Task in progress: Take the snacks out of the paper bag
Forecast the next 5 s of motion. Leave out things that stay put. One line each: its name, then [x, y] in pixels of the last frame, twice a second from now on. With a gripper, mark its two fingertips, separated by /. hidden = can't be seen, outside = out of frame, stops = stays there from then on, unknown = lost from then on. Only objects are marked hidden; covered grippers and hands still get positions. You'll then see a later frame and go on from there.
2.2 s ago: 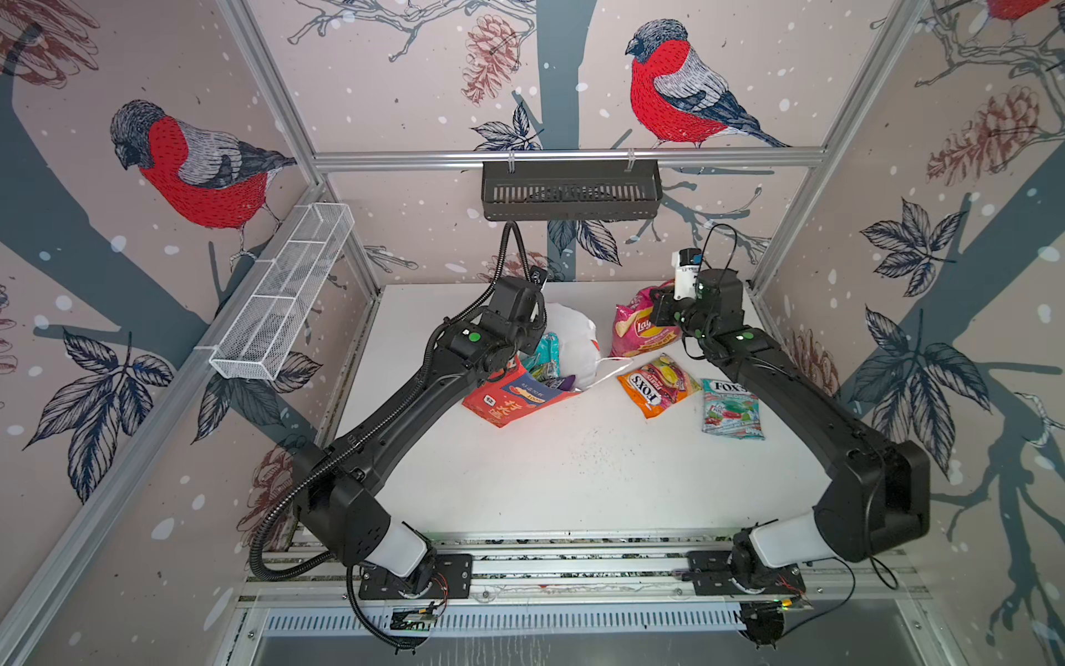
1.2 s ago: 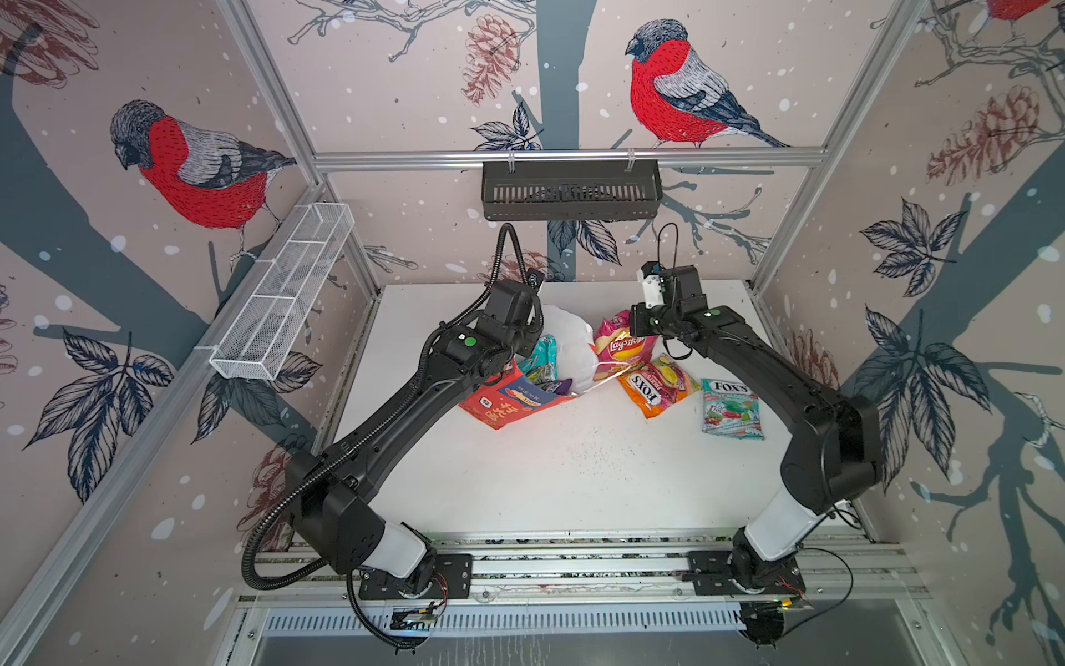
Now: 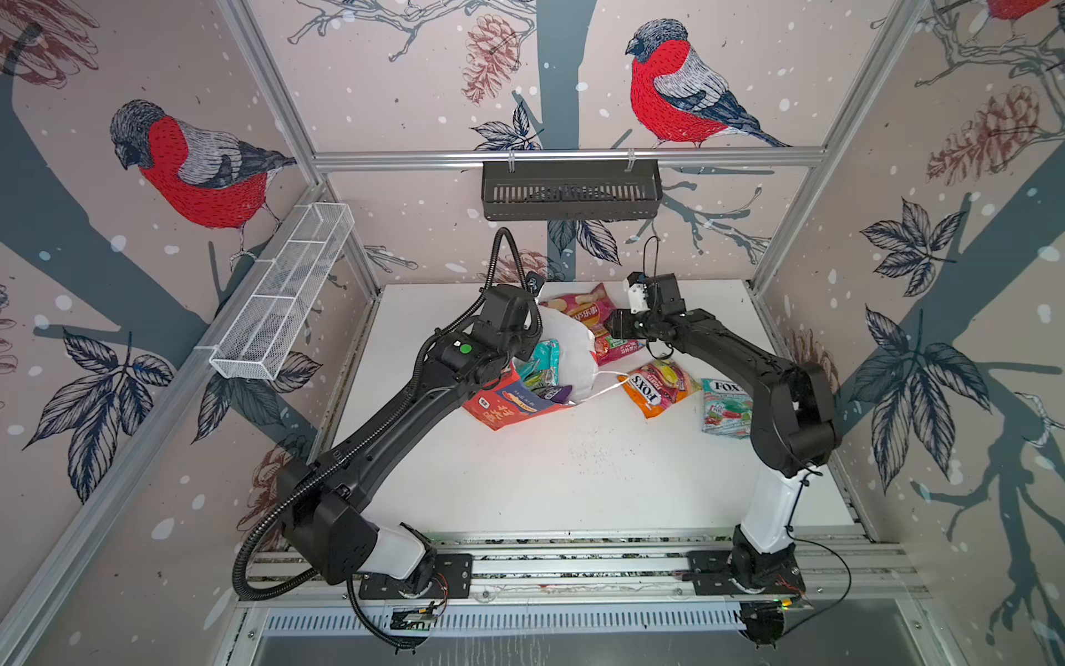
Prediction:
purple Fox's candy packet: [549, 390] [548, 403] [529, 406] [532, 409] stops
left gripper: [534, 311]/[541, 313] [548, 326]/[554, 328] [548, 340]/[554, 341] stops
right gripper: [604, 318]/[607, 331] [624, 311]/[632, 336] [587, 381]/[606, 406] [562, 389]/[577, 411] [541, 393]/[553, 411] [536, 394]/[548, 414] [531, 400]/[543, 418] [532, 396]/[543, 413] [533, 392]/[543, 409] stops

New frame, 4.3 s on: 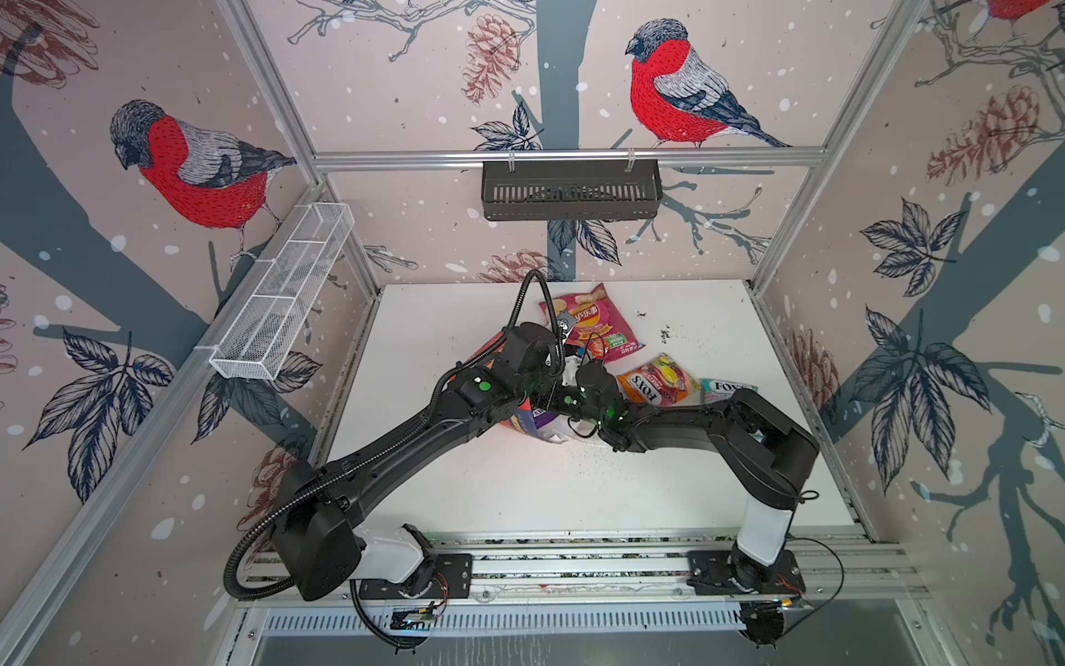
teal Fox's candy packet: hidden hidden hidden hidden hidden hidden [550, 388] [571, 381] [606, 370] [659, 373] [661, 405]
right gripper: [534, 390]/[543, 406] [533, 388]/[540, 403] [533, 387]/[538, 399] [535, 387]/[539, 396] [544, 388]/[547, 394] [549, 384]/[552, 391] [561, 373]/[564, 380] [586, 367]/[589, 372] [622, 356]/[626, 361] [669, 355]/[672, 361] [664, 385]/[668, 390]

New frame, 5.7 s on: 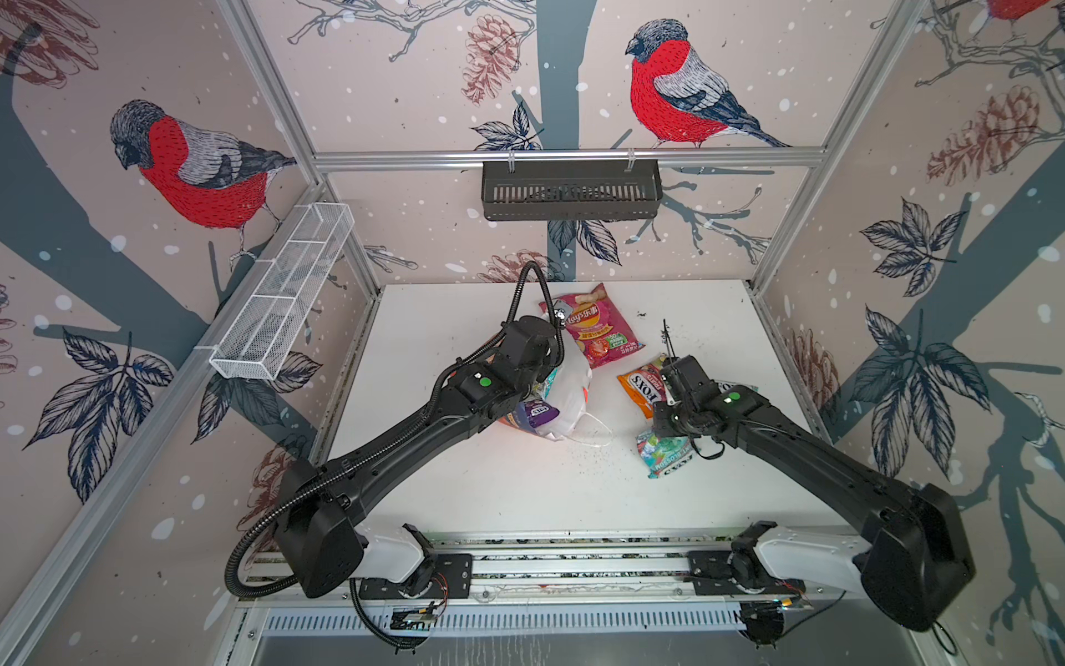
right gripper: [657, 428]/[662, 431] [649, 412]/[658, 424] [626, 389]/[641, 410] [589, 389]/[607, 411] [557, 397]/[575, 418] [541, 400]/[557, 419] [545, 402]/[560, 421] [549, 409]/[562, 426] [553, 416]/[562, 431] [550, 410]/[559, 426] [548, 403]/[556, 418]

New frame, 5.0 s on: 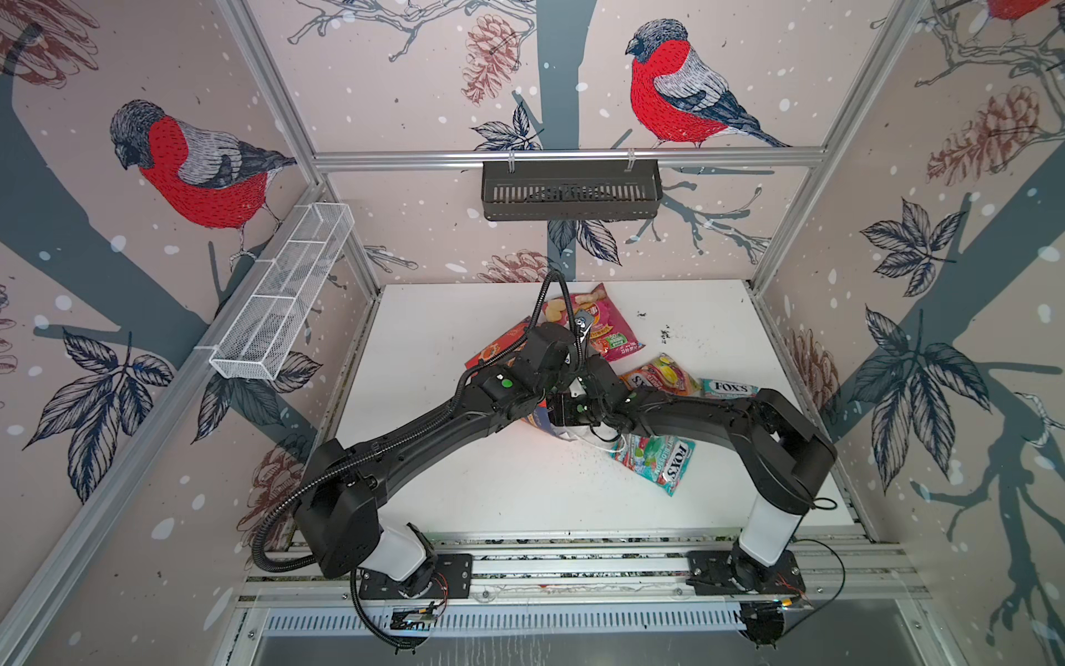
purple Fox's candy packet: [549, 406] [549, 406] [550, 406] [551, 406] [553, 406] [554, 405] [558, 400] [562, 396] [566, 391] [586, 385] [607, 379]
right gripper: [548, 403]/[556, 418] [548, 401]/[555, 415] [552, 401]/[558, 413] [556, 402]/[561, 412] [556, 405]/[561, 413] [557, 408]/[561, 415] [566, 401]/[569, 407] [574, 393]/[577, 400] [582, 386]/[586, 393] [605, 373]/[608, 380] [628, 361]/[631, 367]

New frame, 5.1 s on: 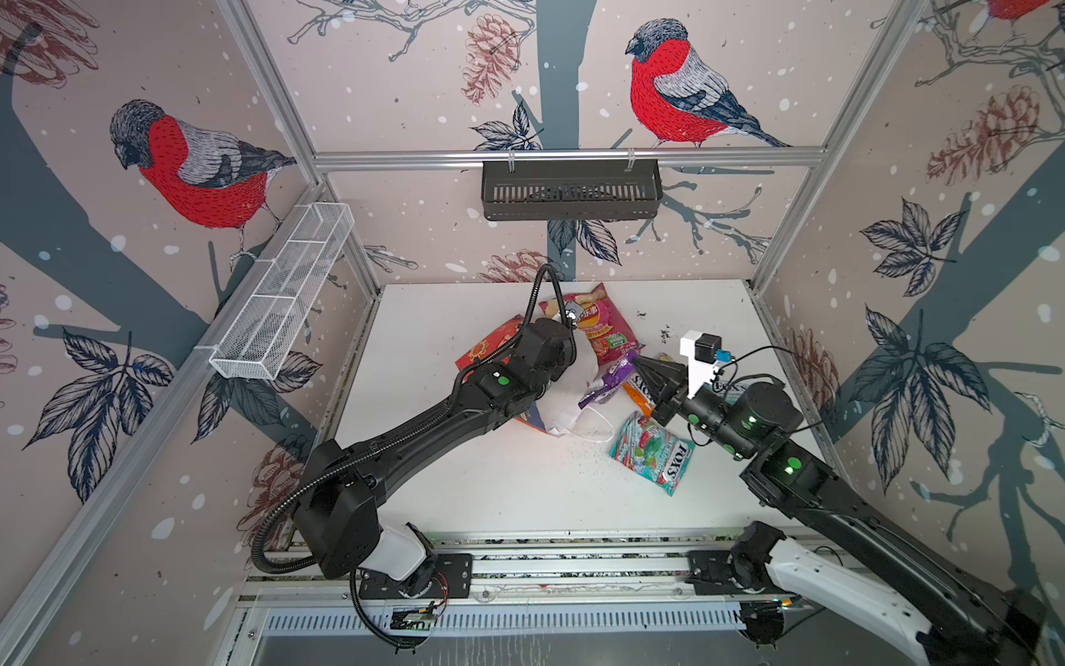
purple Fox's candy packet: [611, 378] [633, 381] [631, 395] [614, 403] [607, 408] stops
right gripper: [632, 358]/[636, 365] [649, 361]/[653, 367] [642, 370]/[645, 376] [620, 374]/[624, 382] [610, 371]/[618, 388] [604, 369]/[619, 394] [587, 376]/[605, 404] [549, 391]/[564, 414] [545, 387]/[556, 408] [542, 381]/[552, 400] [539, 380]/[546, 393]

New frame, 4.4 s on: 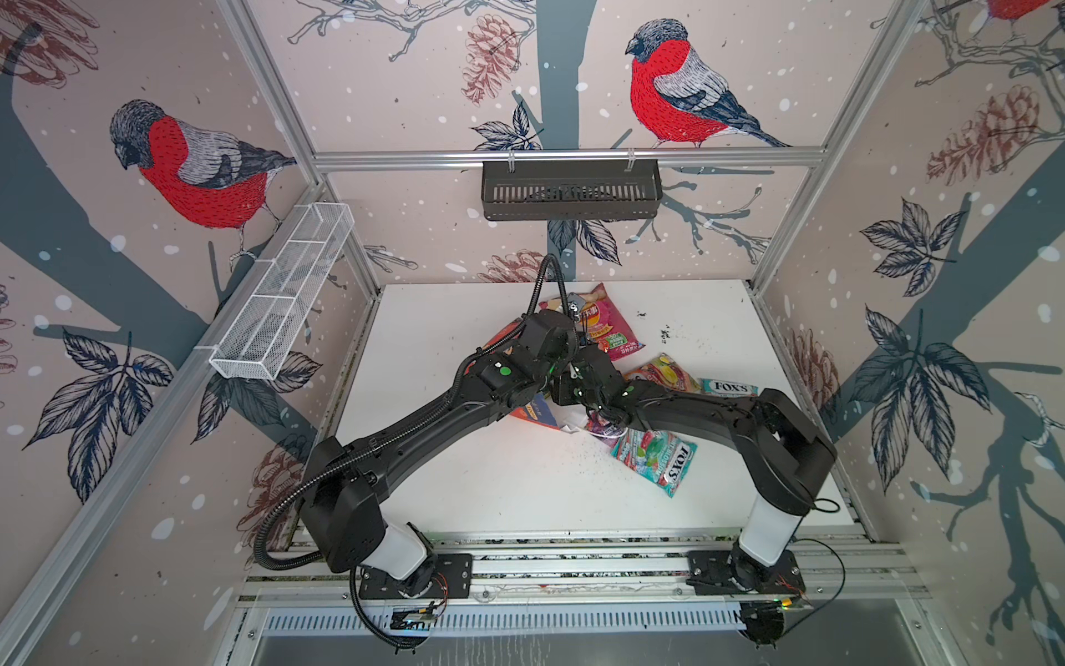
second teal candy packet: hidden hidden hidden hidden hidden [571, 369] [606, 368] [671, 383] hidden hidden [700, 421]
left gripper: [567, 325]/[574, 326] [566, 325]/[573, 326] [566, 326]/[572, 328] [566, 328]/[572, 329] [565, 328]/[572, 329] [562, 326]/[569, 328] [561, 326]/[567, 328] [557, 329]/[564, 330] [550, 334]/[556, 336] stops
right gripper: [543, 381]/[553, 401] [539, 380]/[547, 394] [541, 381]/[547, 392] [544, 383]/[547, 390] [554, 382]/[557, 389] [563, 380]/[566, 386] [599, 373]/[602, 379] [660, 378]/[664, 384] [683, 400]/[688, 405] [669, 408]/[676, 413] [656, 410]/[665, 416]

